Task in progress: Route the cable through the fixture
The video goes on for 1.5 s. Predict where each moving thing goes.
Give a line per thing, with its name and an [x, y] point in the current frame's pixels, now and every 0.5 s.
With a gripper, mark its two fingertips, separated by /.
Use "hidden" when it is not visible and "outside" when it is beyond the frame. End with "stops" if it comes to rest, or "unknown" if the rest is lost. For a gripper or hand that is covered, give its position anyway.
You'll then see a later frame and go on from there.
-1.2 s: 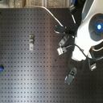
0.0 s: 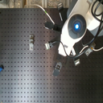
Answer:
white cable with colored bands: [64, 36] [61, 36] [60, 33] [60, 34]
robot's right gripper: [65, 38]/[66, 37] [62, 36]/[63, 35] [61, 36]/[61, 35] [62, 35]/[62, 34]

